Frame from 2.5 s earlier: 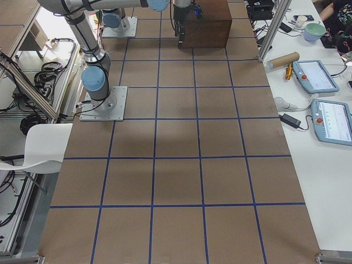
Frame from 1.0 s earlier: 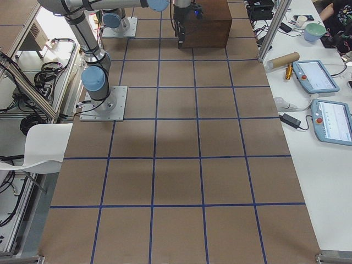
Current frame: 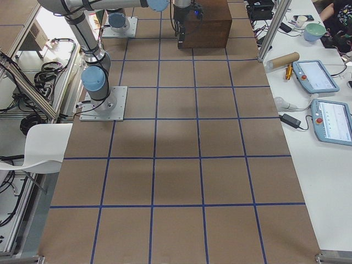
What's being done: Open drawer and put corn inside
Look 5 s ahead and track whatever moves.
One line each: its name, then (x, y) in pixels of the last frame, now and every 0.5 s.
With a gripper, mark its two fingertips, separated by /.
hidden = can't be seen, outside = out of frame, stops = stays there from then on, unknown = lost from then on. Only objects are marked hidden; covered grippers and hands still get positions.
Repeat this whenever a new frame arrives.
robot's left gripper: outside outside outside outside outside outside (198, 3)/(199, 3) (198, 5)/(199, 5) (198, 7)/(199, 7) stops

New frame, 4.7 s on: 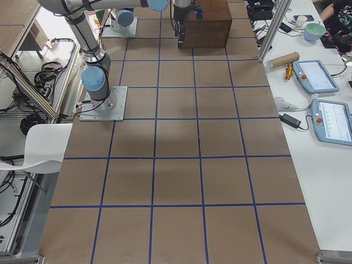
robot's left gripper: (197, 9)/(198, 9) (197, 10)/(198, 10) (196, 8)/(197, 9) (195, 7)/(196, 7) (194, 4)/(195, 5) (193, 3)/(195, 4) (193, 2)/(194, 3) (192, 1)/(194, 2) outside/(193, 1) outside outside

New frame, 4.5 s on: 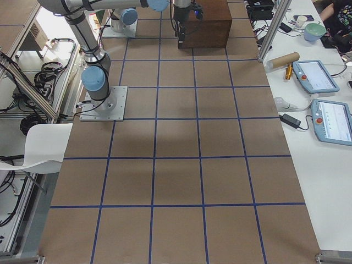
robot's left gripper: outside outside outside outside outside outside/(188, 2) outside/(188, 4) (189, 0)/(188, 5) stops

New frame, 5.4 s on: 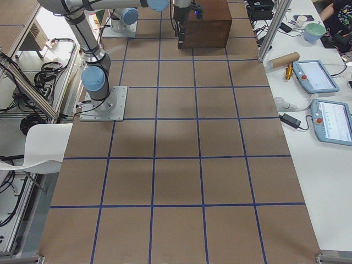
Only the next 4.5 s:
robot's left gripper: outside/(189, 2) outside outside outside outside outside outside outside outside outside

